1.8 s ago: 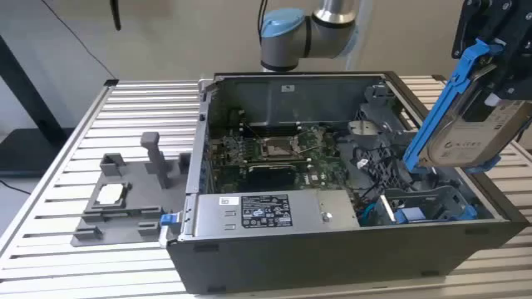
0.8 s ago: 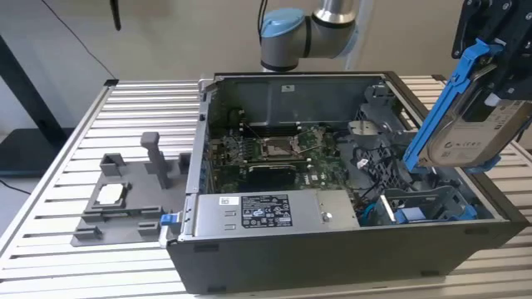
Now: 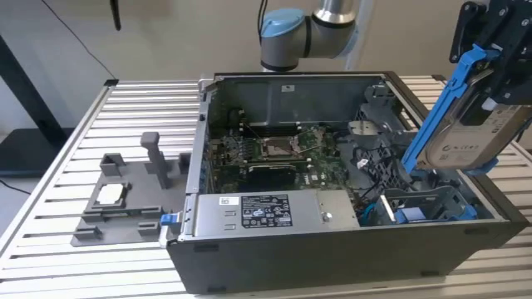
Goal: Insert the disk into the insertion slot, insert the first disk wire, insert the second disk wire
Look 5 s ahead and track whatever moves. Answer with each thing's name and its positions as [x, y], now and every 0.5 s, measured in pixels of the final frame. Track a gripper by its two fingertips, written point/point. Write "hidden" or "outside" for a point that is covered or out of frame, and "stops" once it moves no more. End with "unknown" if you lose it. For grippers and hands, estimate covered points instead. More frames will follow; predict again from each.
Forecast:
hard disk in blue caddy: [478, 118] [475, 123] [471, 129] [468, 134] [465, 139] [461, 145] [459, 150] [457, 154] [455, 158] [452, 158] [450, 159]
gripper: [454, 112]/[466, 125] [450, 119]/[462, 131] [446, 124]/[459, 137] [443, 129]/[456, 142] [441, 133]/[454, 146] [438, 138]/[451, 151] [439, 144]/[451, 157] [437, 150]/[449, 163] [435, 153]/[446, 166] [433, 153]/[444, 166] [431, 153]/[441, 166]

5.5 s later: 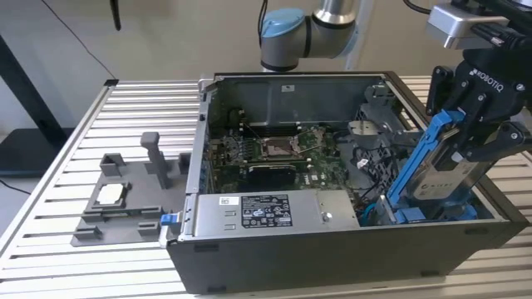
hard disk in blue caddy: [450, 159] [449, 161] [448, 162] [448, 163] [446, 165] [444, 169] [442, 173] [439, 177] [436, 181] stops
gripper: [430, 154]/[440, 167] [426, 153]/[436, 165] [425, 154]/[435, 166] [427, 156]/[437, 169] [428, 157]/[438, 170] [425, 161]/[435, 174] [422, 166]/[432, 179] [419, 170]/[428, 183] [416, 174]/[425, 187] stops

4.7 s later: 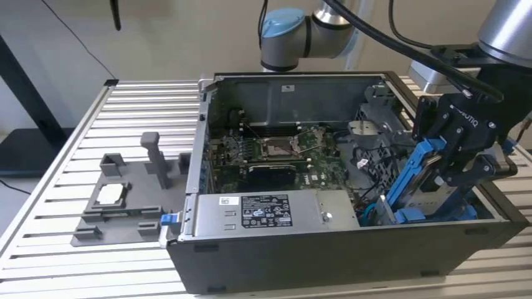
hard disk in blue caddy: [436, 181] [436, 182] [436, 182] [436, 184] [436, 184] [435, 186] [432, 190] [429, 194] [426, 198] [423, 204] [419, 212]

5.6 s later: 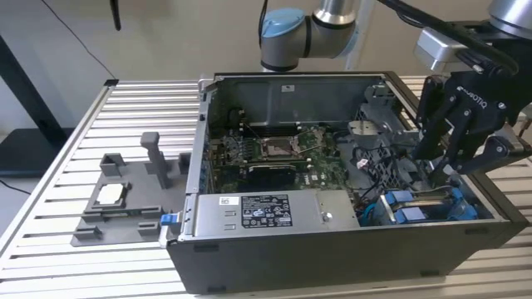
gripper: [418, 158]/[433, 179] [423, 153]/[438, 173] [424, 147]/[438, 166] [424, 145]/[440, 163] [424, 146]/[440, 164] [425, 147]/[440, 164] [428, 151]/[438, 162] [429, 153]/[439, 163] [428, 153]/[437, 163] [427, 153]/[436, 163] [424, 151]/[432, 161]

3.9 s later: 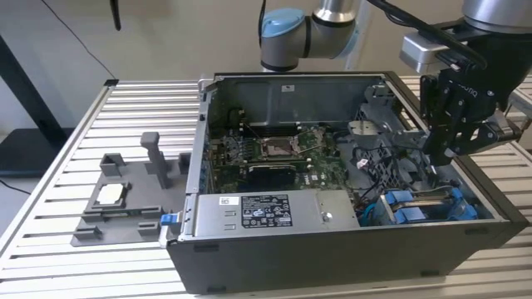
gripper: [428, 153]/[438, 163] [427, 153]/[436, 163] [424, 152]/[433, 161] [426, 154]/[430, 158] [426, 154]/[430, 158] [424, 154]/[428, 159] [423, 156]/[427, 160] [425, 158]/[429, 163] [427, 161]/[431, 166] [431, 164]/[435, 169] [437, 167]/[441, 172]

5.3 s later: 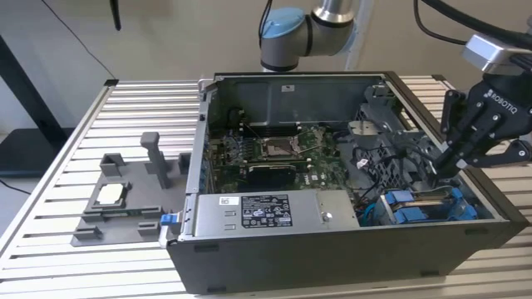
gripper: [439, 169]/[443, 174] [438, 171]/[442, 176] [435, 173]/[439, 178] [435, 175]/[438, 180] [434, 178]/[438, 183] [434, 180]/[437, 185] [434, 181]/[437, 186] stops

